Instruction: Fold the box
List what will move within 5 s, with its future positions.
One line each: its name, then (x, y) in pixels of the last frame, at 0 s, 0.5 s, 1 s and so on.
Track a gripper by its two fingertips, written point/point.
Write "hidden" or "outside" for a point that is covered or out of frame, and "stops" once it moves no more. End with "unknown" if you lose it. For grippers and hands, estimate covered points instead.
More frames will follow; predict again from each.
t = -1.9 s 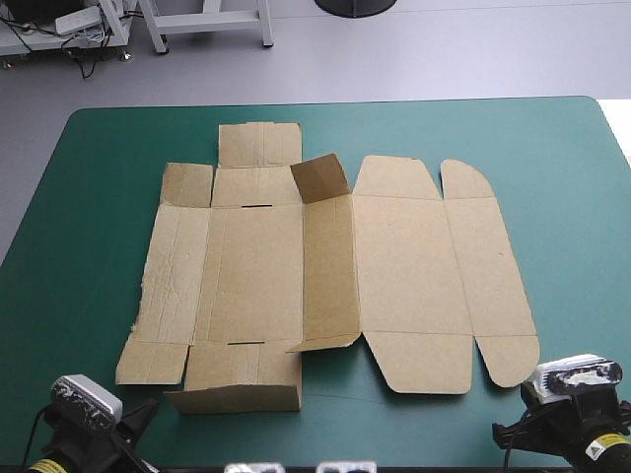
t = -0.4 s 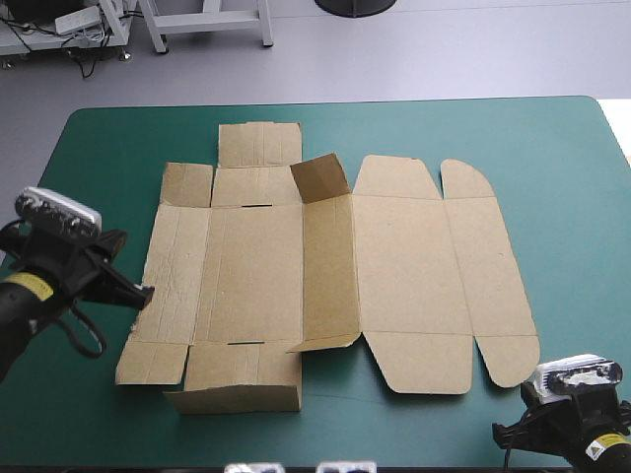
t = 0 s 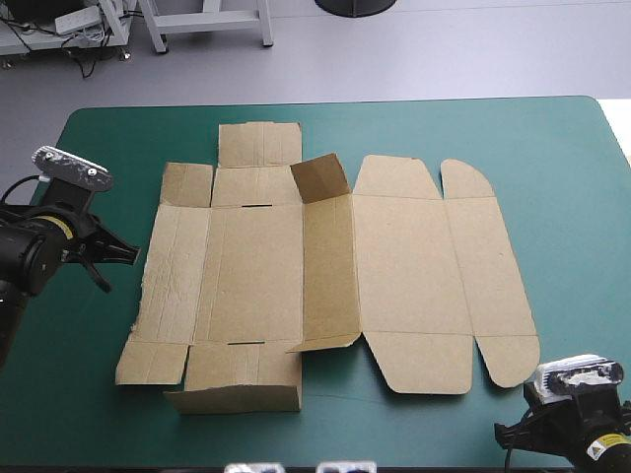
brown cardboard box: (328, 271) (328, 271) (328, 271) (328, 271) (328, 271) (330, 271) (336, 270) (353, 261) (374, 257) (356, 274) (312, 296)
left gripper: (95, 217)/(100, 221) (61, 249)/(63, 254) (109, 271)/(108, 281) (133, 276)/(125, 287) (158, 281)/(142, 293) (173, 289)/(159, 298) (180, 291)/(176, 295) (205, 236)/(202, 241) (237, 189)/(236, 194) (275, 163)/(279, 167) (278, 172)/(282, 176)
right gripper: (524, 387)/(529, 382) (529, 388)/(535, 383) (532, 388)/(538, 383) (533, 389)/(539, 384) (534, 389)/(540, 384) (534, 389)/(540, 384) (534, 389)/(540, 384) (533, 389)/(538, 384) (531, 388)/(537, 383) (535, 383)/(541, 378) (549, 373)/(556, 368)

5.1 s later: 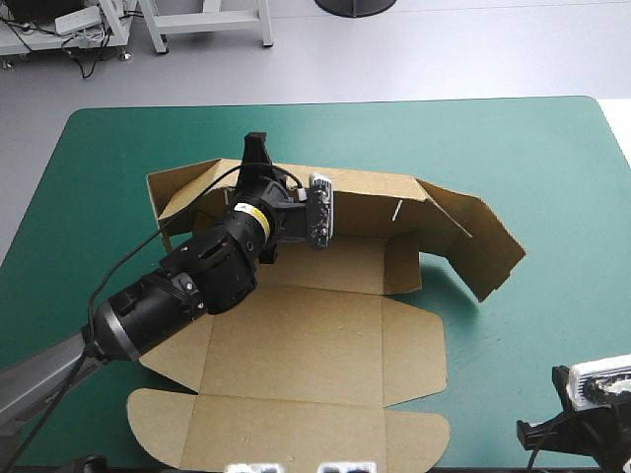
brown cardboard box: (311, 301) (301, 310) (300, 311) (299, 311) (298, 311) (296, 311) (297, 310) (299, 309) (301, 307) (301, 307) (309, 308)
left gripper: (276, 177)/(280, 181) (251, 207)/(253, 213) (252, 209)/(253, 214) (254, 211)/(255, 216) (254, 211)/(255, 216) (251, 209)/(252, 215) (255, 206)/(256, 212) (262, 202)/(263, 208) (268, 200)/(269, 205) stops
right gripper: (552, 371)/(560, 367) (558, 343)/(566, 337) (512, 291)/(517, 286) (465, 239)/(468, 234) (429, 208)/(431, 204) (423, 233)/(424, 229) (420, 247)/(421, 242) (419, 255)/(420, 251) (418, 266)/(419, 261) (409, 275)/(410, 270) (394, 257)/(411, 247)

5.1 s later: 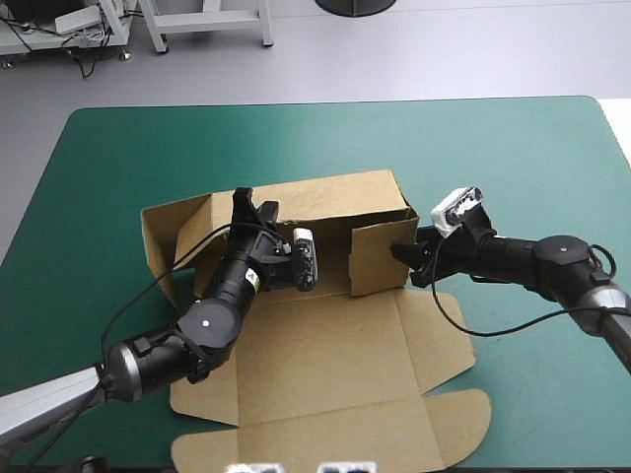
brown cardboard box: (312, 308) (316, 308) (321, 307) (326, 306) (333, 305) (346, 321) (357, 318) (358, 316) (357, 316) (362, 318) (368, 319)
left gripper: (272, 202)/(273, 208) (272, 199)/(273, 205) (272, 196)/(273, 202) (243, 161)/(249, 168) (175, 83)/(190, 92) (101, 112)/(142, 120) (98, 134)/(138, 143) (104, 138)/(143, 149) (104, 139)/(143, 150) (107, 144)/(145, 157) (110, 151)/(148, 164)
right gripper: (390, 250)/(413, 238) (396, 242)/(414, 234) (402, 233)/(415, 229) (407, 226)/(418, 224) (411, 221)/(421, 219) (430, 227)/(440, 227) (433, 218)/(443, 218) (438, 207)/(453, 209) (449, 198)/(470, 203) (440, 210)/(458, 213) (430, 225)/(441, 224)

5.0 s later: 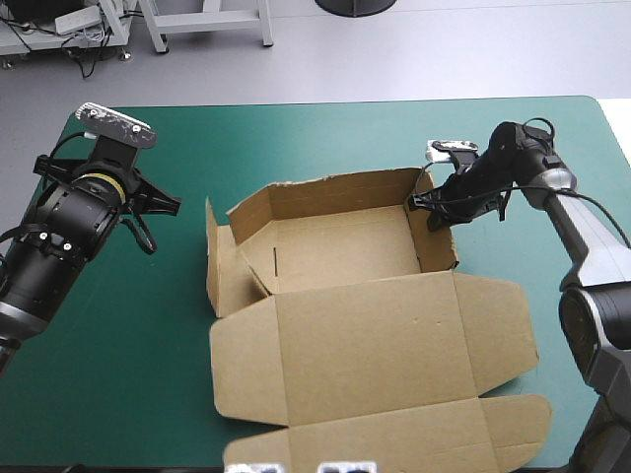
brown cardboard box: (368, 319) (382, 264) (384, 209) (381, 213) (381, 215) (383, 213) (382, 211) (374, 216) (365, 229) (355, 261) (345, 294)
left gripper: (110, 151)/(148, 165) (88, 160)/(101, 164) (108, 154)/(111, 159) (179, 136)/(181, 141) (206, 136)/(207, 141) (228, 145)/(229, 152) (244, 153)/(242, 163) (248, 153)/(234, 168) (252, 160)/(232, 177) (258, 181)/(241, 192) (263, 203)/(250, 207)
right gripper: (430, 226)/(441, 225) (452, 166)/(463, 165) (484, 113)/(495, 113) (485, 109)/(496, 109) (479, 109)/(490, 109) (476, 108)/(487, 108) (469, 108)/(480, 108) (449, 115)/(460, 113) (433, 131)/(444, 129) (426, 167)/(437, 165) (419, 203)/(430, 202)

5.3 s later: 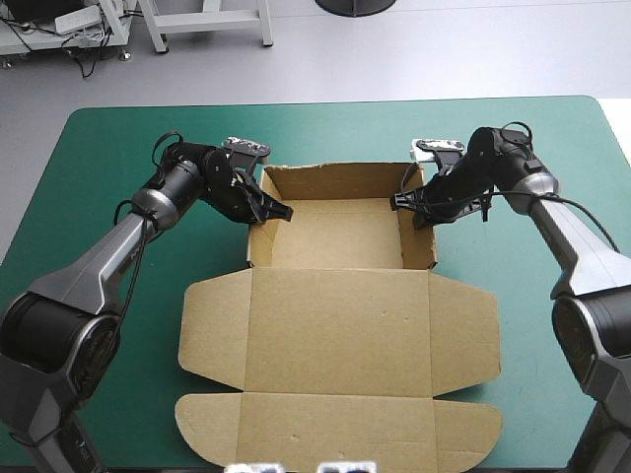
brown cardboard box: (339, 313) (339, 312) (337, 314) (337, 313) (337, 313) (349, 310) (442, 286) (508, 284) (541, 282) stops
left gripper: (266, 216)/(255, 217) (266, 219)/(251, 218) (270, 217)/(242, 211) (254, 203)/(227, 204) (185, 257)/(174, 272) (140, 371)/(150, 381) (130, 384)/(139, 391) (130, 384)/(139, 391) (126, 382)/(135, 389) (121, 379)/(130, 386) (128, 382)/(136, 388)
right gripper: (415, 225)/(426, 224) (403, 226)/(418, 224) (398, 216)/(425, 211) (405, 202)/(431, 197) (410, 223)/(432, 217) (415, 224)/(427, 221) (490, 180)/(501, 178) (583, 206)/(590, 206) (626, 215)/(629, 217) outside outside

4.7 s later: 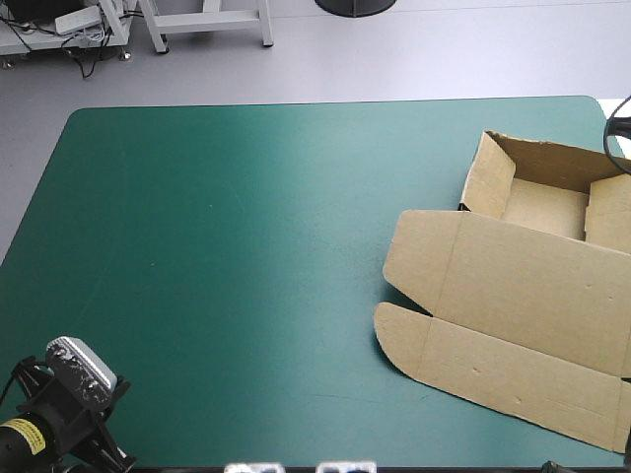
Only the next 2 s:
left gripper: (121, 377)/(130, 384) (132, 386)/(139, 391) (131, 410)/(138, 415) stops
right gripper: outside outside (571, 370)/(579, 365) (561, 380)/(569, 375) (556, 385)/(564, 379)

